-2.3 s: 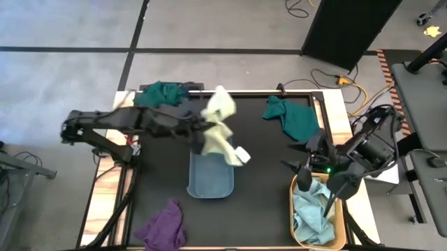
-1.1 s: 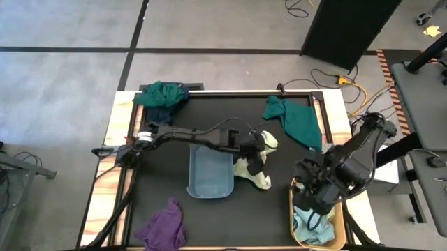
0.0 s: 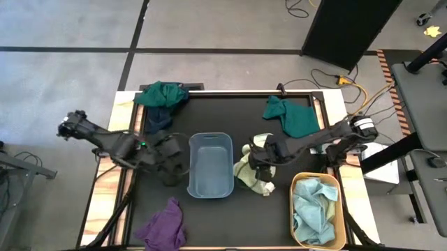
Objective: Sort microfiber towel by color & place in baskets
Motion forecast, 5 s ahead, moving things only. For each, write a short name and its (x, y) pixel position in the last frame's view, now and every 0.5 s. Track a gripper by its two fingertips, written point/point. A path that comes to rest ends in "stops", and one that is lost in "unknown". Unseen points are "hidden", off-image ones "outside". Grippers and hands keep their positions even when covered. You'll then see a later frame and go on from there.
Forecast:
pale yellow-green towel: (255, 165) (259, 164) (284, 184) (314, 212) (307, 209) (312, 210) (312, 202) (306, 208) (295, 219) (289, 218) (292, 214)
orange plastic basket: (317, 211) (317, 211) (317, 211) (317, 211) (317, 211) (318, 211) (317, 211) (311, 214) (300, 219) stops
light blue towel: (313, 211) (313, 211) (313, 211) (313, 211) (313, 211) (314, 212) (314, 213) (307, 215) (297, 220) (297, 220) (300, 218)
left gripper: (189, 172)/(189, 152) (168, 180)/(173, 163) (179, 172)/(183, 155) (197, 160)/(196, 143) (191, 156)/(189, 142) (177, 149)/(173, 136) (171, 148)/(167, 135) (170, 148)/(167, 134) (172, 144)/(168, 130) (174, 144)/(170, 131) (175, 146)/(172, 133)
right gripper: (250, 165)/(250, 145) (252, 161)/(251, 148) (283, 175)/(282, 170) (318, 197)/(318, 192) (297, 204)/(297, 199) (295, 204)/(295, 196) (296, 189)/(299, 176) (289, 208)/(292, 196) (287, 218)/(291, 208) (293, 209)/(296, 203) (294, 199)/(297, 190)

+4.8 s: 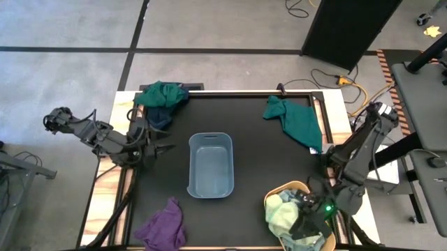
pale yellow-green towel: (288, 217) (298, 211) (308, 205) (313, 199) stops
teal towel: (295, 121) (295, 121) (295, 121) (295, 121) (295, 121) (282, 120) (248, 113) (226, 111) (219, 116) (219, 119) (221, 121)
orange plastic basket: (300, 219) (306, 213) (311, 207) (315, 204) stops
light blue towel: (298, 220) (304, 215) (309, 210) (312, 207) stops
left gripper: (175, 146)/(172, 133) (175, 146)/(171, 134) (174, 146)/(170, 134) (175, 152)/(171, 140) (179, 159)/(176, 146) (182, 154)/(178, 142) (183, 136)/(178, 125) (188, 123)/(182, 113) (197, 118)/(195, 110) (202, 118)/(202, 110) (205, 118)/(207, 111)
right gripper: (294, 204)/(297, 196) (295, 192)/(297, 181) (296, 179)/(297, 166) (285, 149)/(292, 132) (273, 129)/(278, 115) (259, 117)/(261, 107) (237, 109)/(238, 103) (220, 105)/(220, 101) (212, 105)/(212, 102) (219, 107)/(219, 101) (230, 109)/(229, 99)

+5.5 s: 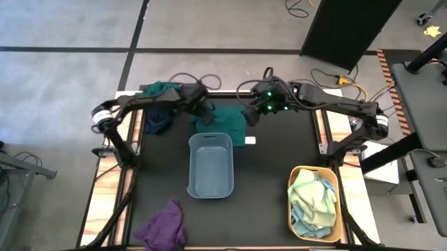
teal towel: (222, 123) (218, 136) (215, 148) (212, 159) (214, 166) (223, 155) (229, 148) stops
blue plastic basket: (211, 165) (211, 165) (211, 165) (211, 165) (212, 165) (222, 160) (228, 155) stops
left gripper: (208, 119)/(213, 112) (207, 132)/(211, 127) (207, 146)/(208, 142) (209, 159)/(209, 155) (222, 165)/(225, 162) (231, 154)/(234, 151) (235, 146)/(242, 142) (230, 166)/(240, 160) (216, 204)/(225, 196) (195, 217)/(201, 212) (173, 230)/(178, 227)
right gripper: (241, 112)/(240, 98) (243, 126)/(245, 115) (245, 141)/(250, 131) (247, 154)/(255, 145) (252, 156)/(260, 147) (264, 150)/(271, 141) (270, 146)/(276, 134) (268, 152)/(272, 135) (267, 166)/(269, 148) (263, 180)/(265, 162) (259, 193)/(261, 176)

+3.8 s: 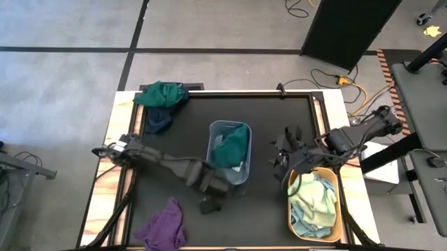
purple towel: (163, 228) (162, 228) (162, 228) (168, 221) (201, 180) (223, 135) (223, 151) stops
left gripper: (225, 199)/(234, 190) (203, 212)/(211, 206) (182, 225)/(188, 221) (170, 229)/(174, 226) (195, 194)/(197, 190) (227, 137)/(228, 133) (230, 149)/(234, 146) (228, 139)/(236, 132) (204, 113)/(215, 103) (167, 96)/(178, 90) (167, 93)/(173, 90)
right gripper: (268, 161)/(270, 143) (264, 174)/(267, 157) (260, 187)/(263, 171) (260, 191)/(262, 175) (273, 154)/(271, 138) (291, 135)/(288, 119) (291, 132)/(294, 119) (290, 120)/(296, 108) (286, 113)/(295, 101) (278, 118)/(290, 105) (277, 123)/(287, 111)

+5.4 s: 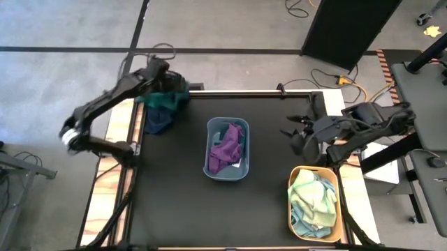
teal towel: (163, 96) (211, 107) (217, 132) (220, 149) (236, 131) (226, 154) stops
navy towel: (163, 107) (163, 107) (163, 107) (163, 107) (163, 107) (163, 107) (163, 107) (163, 107) (163, 108) (163, 109) (175, 114)
left gripper: (176, 89)/(179, 86) (197, 102)/(197, 98) (212, 119)/(212, 116) (219, 123)/(219, 120) (231, 112)/(231, 109) (230, 145)/(232, 142) (230, 148)/(234, 144) (211, 126)/(217, 114) (193, 116)/(198, 105) (176, 110)/(181, 105) (176, 114)/(179, 111)

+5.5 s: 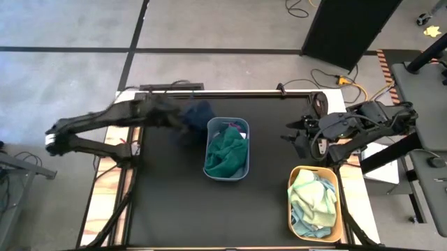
navy towel: (195, 123) (186, 149) (226, 147) stops
left gripper: (187, 125)/(189, 122) (178, 137)/(179, 134) (214, 139)/(215, 136) (225, 141)/(228, 138) (228, 148)/(237, 143) (231, 143)/(241, 136) (234, 148)/(242, 143) (220, 149)/(226, 144) (205, 147)/(210, 141) (210, 146)/(215, 140) (222, 140)/(229, 132)
right gripper: (280, 136)/(286, 125) (279, 126)/(287, 115) (279, 126)/(286, 116) stops

